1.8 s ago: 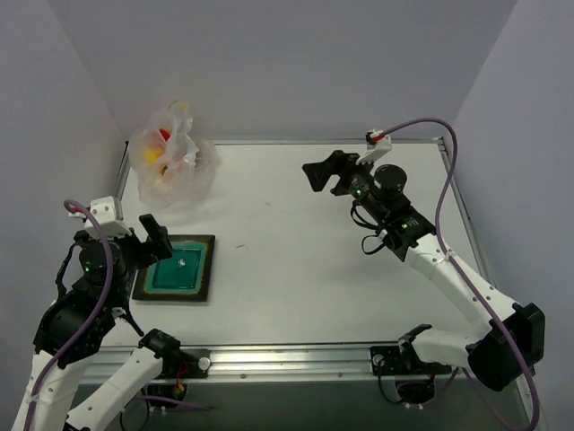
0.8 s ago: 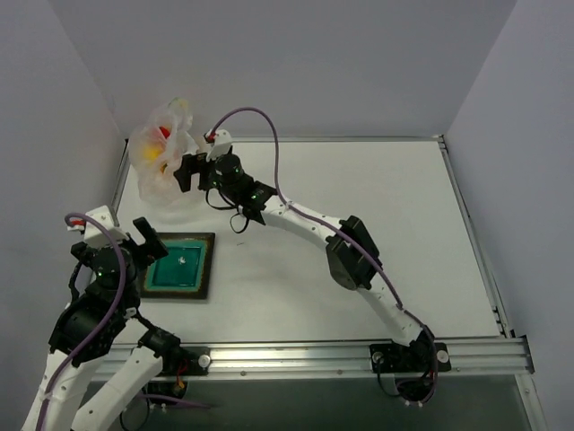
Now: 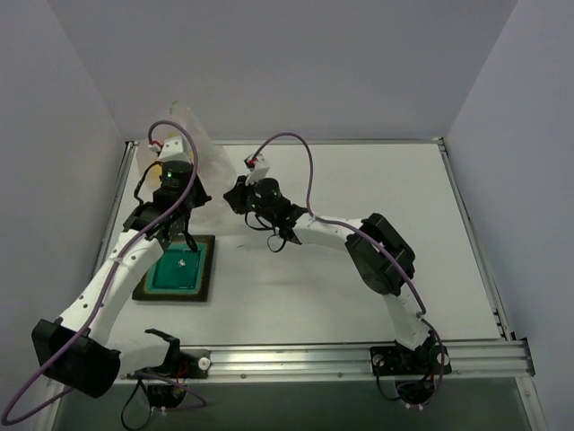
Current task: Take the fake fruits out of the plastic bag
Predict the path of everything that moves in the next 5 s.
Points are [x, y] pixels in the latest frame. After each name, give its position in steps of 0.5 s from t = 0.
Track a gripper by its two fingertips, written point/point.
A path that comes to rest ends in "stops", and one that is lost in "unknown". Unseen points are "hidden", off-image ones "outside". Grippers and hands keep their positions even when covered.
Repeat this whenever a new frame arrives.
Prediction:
translucent plastic bag: [186, 165] [194, 174] [202, 181] [203, 186] [205, 189] [205, 177] [204, 174] [201, 173] [204, 176] stops
orange fake persimmon: hidden hidden [194, 190] [198, 192] [201, 192] [203, 188] [200, 186] [198, 186] [202, 187] [204, 186] [201, 179]
robot's left gripper: [205, 187]/[205, 187] [196, 169]/[196, 169] [160, 175]/[160, 175] [183, 207]/[190, 202] [194, 193]/[212, 183] [193, 186]/[214, 175] [197, 186]/[214, 177] [195, 156]/[200, 153] [193, 186]/[211, 176] [196, 187]/[218, 177] [197, 187]/[215, 180]
robot's right gripper: [224, 195]/[224, 195] [236, 204]/[236, 204] [234, 214]/[234, 214] [236, 229]/[236, 229] [239, 233]/[239, 233] [238, 212]/[238, 212] [234, 206]/[234, 206] [233, 208]/[233, 208] [235, 210]/[235, 210] stops

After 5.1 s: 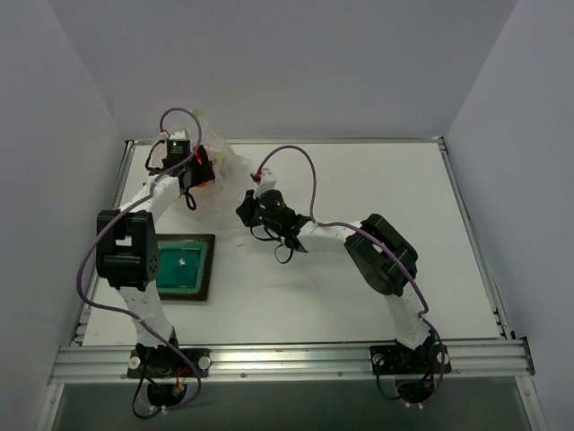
translucent plastic bag: [205, 175] [199, 174] [197, 172] [197, 171] [197, 171] [199, 174] [200, 177] [200, 182] stops
orange fake persimmon: [200, 176] [183, 184] hidden hidden [165, 250] stops
dark red fake apple: hidden [210, 165] [210, 165] [210, 165] [210, 165] [210, 165] [210, 165] [217, 165] [222, 164] stops
robot's left gripper: [196, 179]/[214, 172] [191, 168]/[210, 160] [161, 256]/[178, 241] [163, 261]/[178, 245] [156, 247]/[171, 229] [203, 173]/[203, 173] [188, 169]/[195, 166] [163, 175]/[185, 165] [167, 182]/[191, 172] [177, 168]/[183, 165] [169, 165]/[193, 155]

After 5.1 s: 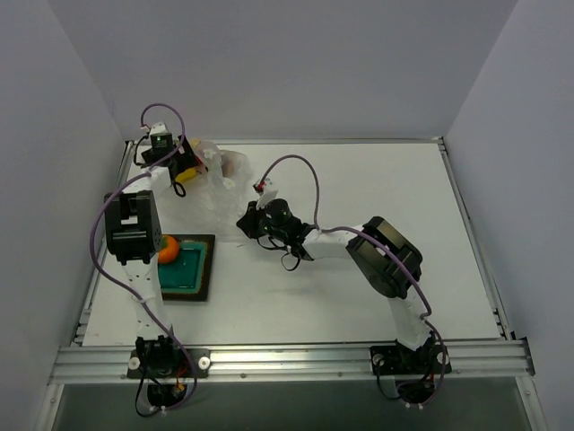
translucent plastic bag: [200, 187] [203, 185] [200, 181] [199, 178] [195, 181] [195, 181] [196, 181] [198, 182] [203, 184] [209, 186] [213, 185]
yellow fake pear: [185, 171] [188, 169] [187, 165] [185, 167] [180, 195] [202, 251] [200, 253] [198, 252] stops
bright red fake fruit: [195, 159] [196, 150] [196, 151] [193, 152] [186, 167] [186, 167] [186, 167] [186, 167] [186, 169] [186, 171] hidden
dark red fake apple: [225, 166] [228, 164] [226, 161] [224, 160] [205, 170] [205, 170] [205, 170] [206, 170] [208, 171] hidden hidden
robot's left gripper: [171, 167]/[194, 156] [177, 164]/[192, 156] [179, 163]/[193, 155] [176, 160]/[190, 150] [165, 189]/[178, 176] [191, 247]/[206, 234] [187, 252]/[200, 238] [184, 254]/[203, 234] [193, 219]/[200, 213] [215, 177]/[215, 177] [208, 175]/[226, 166]
robot's right gripper: [237, 224]/[237, 224] [240, 219]/[240, 219] [237, 207]/[237, 207] [230, 197]/[230, 197] [234, 195]/[234, 195] [244, 201]/[244, 201] [245, 199]/[245, 199] [248, 200]/[248, 200] [256, 204]/[256, 204] [263, 203]/[263, 203] [263, 202]/[263, 202]

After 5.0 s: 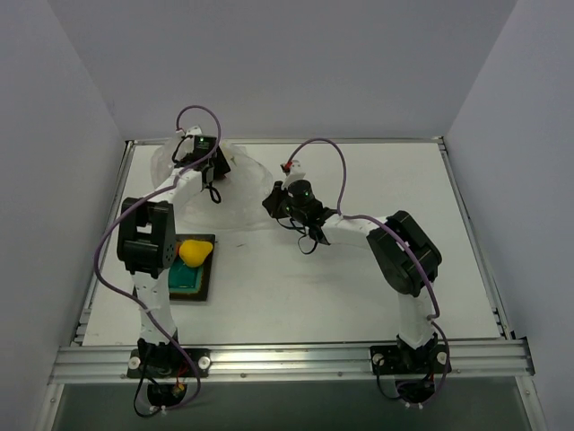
translucent plastic bag: [213, 185] [213, 182] [216, 185] [218, 184] [218, 181] [222, 178] [228, 182] [232, 194] [227, 198] stops
dark red fake apple: hidden [222, 167] [216, 169] [216, 169] [221, 167] [225, 164] hidden hidden [215, 182] hidden [213, 182]
robot's left gripper: [208, 174]/[225, 166] [209, 168]/[233, 157] [194, 172]/[216, 156] [206, 168]/[215, 161] [215, 160]/[234, 148] [219, 159]/[238, 150] [215, 158]/[240, 151] [214, 186]/[237, 181] [214, 174]/[240, 165] [206, 190]/[231, 177] [210, 171]/[217, 167]
robot's right gripper: [263, 202]/[263, 202] [262, 202]/[262, 202] [267, 196]/[267, 196] [267, 195]/[267, 195] [264, 190]/[264, 190] [269, 188]/[269, 188] [272, 185]/[272, 185] [283, 200]/[283, 200] [267, 207]/[267, 207] [278, 215]/[281, 214] [265, 180]/[266, 180]

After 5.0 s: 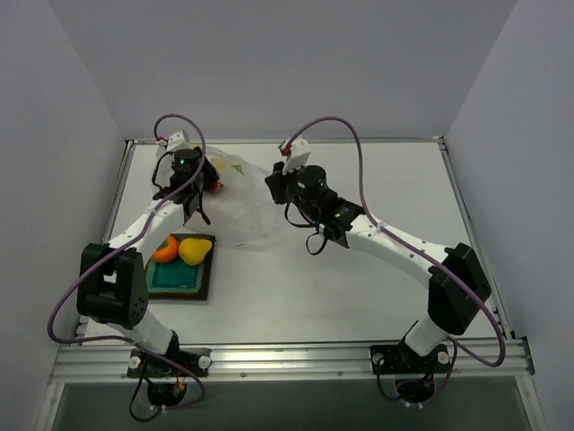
translucent plastic bag: [227, 198] [218, 198] [216, 198] [214, 196] [213, 193] [223, 197] [226, 197] [226, 197] [226, 197] [226, 196] [225, 191]
bright red fake fruit: hidden [192, 190] [189, 189] [192, 174] [191, 174] [197, 181] [202, 181] hidden hidden hidden [199, 179]
robot's left gripper: [210, 171]/[216, 167] [180, 184]/[198, 172] [180, 189]/[185, 187] [179, 157]/[179, 157] [167, 163]/[188, 152] [213, 176]/[218, 173] [211, 177]/[232, 164] [213, 175]/[231, 163] [215, 176]/[232, 165] [217, 171]/[234, 161] [210, 182]/[229, 171]
robot's right gripper: [265, 180]/[266, 180] [218, 199]/[233, 187] [234, 195]/[236, 193] [231, 200]/[248, 190] [238, 191]/[238, 191] [244, 194]/[244, 194] [245, 191]/[245, 191] [245, 193]/[245, 193] [245, 193]/[245, 193] [245, 193]/[245, 193] [245, 186]/[245, 186]

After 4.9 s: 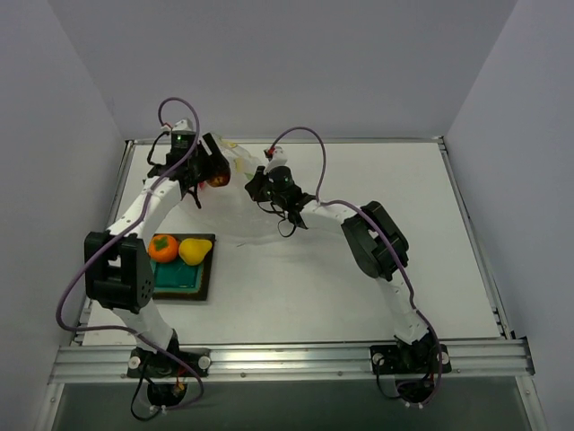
translucent plastic bag: [225, 191] [223, 190] [222, 191] [222, 195] [222, 195] [222, 195] [223, 196] [228, 200] [230, 202] [230, 197] [230, 196]
dark red fake apple: [218, 175] [171, 248] [164, 275] [162, 280] stops
robot's left gripper: [211, 172]/[230, 162] [161, 244]/[181, 229] [149, 285]/[166, 266] [151, 288]/[167, 269] [147, 283]/[168, 258] [164, 235]/[168, 230] [231, 174]/[232, 173] [203, 176]/[213, 172] [197, 178]/[216, 172] [233, 172]/[233, 172] [205, 185]/[218, 183]

